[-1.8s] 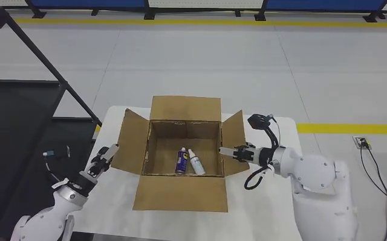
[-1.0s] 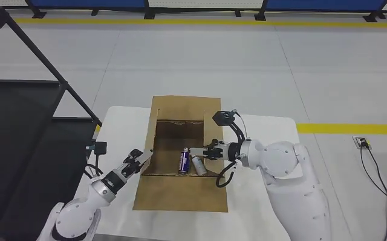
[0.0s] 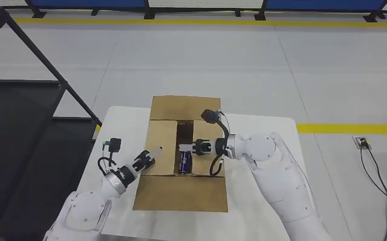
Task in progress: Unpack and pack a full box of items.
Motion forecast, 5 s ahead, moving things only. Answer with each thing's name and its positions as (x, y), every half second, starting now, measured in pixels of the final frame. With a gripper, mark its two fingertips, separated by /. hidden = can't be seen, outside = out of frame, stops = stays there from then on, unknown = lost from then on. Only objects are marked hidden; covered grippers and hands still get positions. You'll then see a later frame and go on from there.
robot's left gripper: (150, 155)/(161, 147) (154, 155)/(166, 147) (153, 153)/(164, 145) (135, 147)/(140, 139) (118, 185)/(122, 175) (139, 197)/(140, 184) (142, 192)/(136, 176) (140, 177)/(131, 158) (138, 169)/(131, 150) (138, 166)/(130, 147) (140, 166)/(133, 146)
robot's right gripper: (179, 147)/(197, 146) (178, 151)/(198, 149) (176, 150)/(197, 149) (176, 145)/(198, 140) (181, 136)/(201, 135) (209, 105)/(221, 118) (214, 98)/(227, 114) (209, 103)/(220, 118) (214, 100)/(220, 115) (218, 100)/(221, 114) (215, 102)/(218, 114)

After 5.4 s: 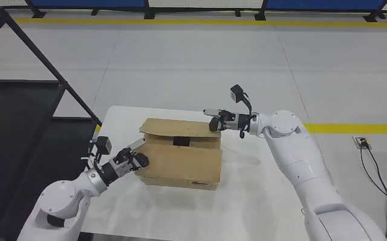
robot's left gripper: (146, 159)/(143, 139) (153, 153)/(155, 133) (152, 144)/(152, 124) (144, 135)/(138, 114) (147, 140)/(144, 118) (149, 139)/(146, 118) stops
robot's right gripper: (205, 110)/(211, 125) (200, 115)/(204, 135) (195, 125)/(202, 144) (196, 130)/(203, 148) (195, 131)/(202, 148) (211, 138)/(214, 151) (228, 151)/(229, 165) (231, 152)/(228, 168) (236, 150)/(230, 165) (241, 147)/(230, 161) (252, 144)/(233, 152)

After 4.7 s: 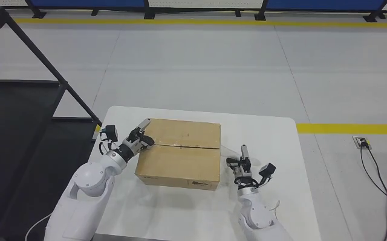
clear tape strip: (240, 157) (243, 152) (251, 144) (253, 136) (231, 131) (211, 140) (199, 149) (196, 151) (194, 152) stops
robot's left gripper: (150, 140)/(148, 118) (149, 139)/(147, 117) (149, 140)/(147, 118) (150, 141)/(147, 119) (151, 142)/(147, 120) (155, 146)/(153, 126) (158, 149)/(157, 130) (158, 149)/(158, 130) (157, 148)/(155, 129) stops
robot's right gripper: (244, 145)/(231, 157) (254, 142)/(235, 149) (260, 139)/(240, 144) (255, 135)/(239, 139) (237, 130)/(231, 136) (230, 130)/(227, 137) (232, 128)/(227, 134) (226, 145)/(218, 148) (222, 132)/(213, 138) (217, 120)/(210, 131) (218, 124)/(211, 131)

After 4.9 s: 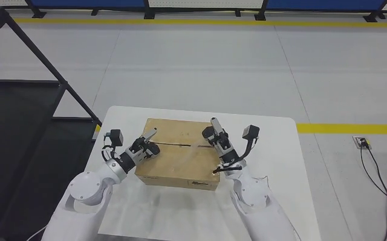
clear tape strip: (192, 152) (192, 152) (187, 152) (186, 153) (184, 153) (184, 151) (183, 149) (183, 146) stops
robot's left gripper: (156, 147)/(155, 128) (157, 147)/(156, 128) (154, 147)/(152, 127) (154, 147)/(151, 127) (153, 146)/(149, 126) (148, 144)/(142, 123) (142, 142)/(135, 122) (139, 142)/(130, 122) (126, 140)/(112, 119) (122, 142)/(108, 122) (121, 143)/(106, 123)
robot's right gripper: (214, 119)/(207, 128) (216, 130)/(211, 140) (198, 123)/(199, 136) (191, 121)/(194, 134) (194, 137)/(198, 144) (181, 131)/(190, 144) (171, 124)/(181, 140) (160, 124)/(173, 140) (152, 123)/(166, 140) (148, 120)/(162, 138) (140, 125)/(157, 141)

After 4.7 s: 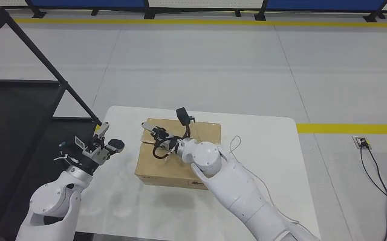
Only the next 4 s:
clear tape strip: (181, 145) (181, 145) (181, 145) (182, 145) (185, 144) (189, 143) stops
robot's left gripper: (121, 143)/(105, 122) (122, 143)/(108, 123) (125, 142)/(112, 122) (127, 141)/(115, 120) (130, 141)/(118, 120) stops
robot's right gripper: (143, 123)/(159, 140) (146, 124)/(161, 140) (165, 126)/(178, 144) (190, 124)/(197, 144) (210, 126)/(212, 146) (226, 127)/(220, 147) (237, 131)/(227, 150) (238, 132)/(229, 152) (277, 135)/(260, 152)

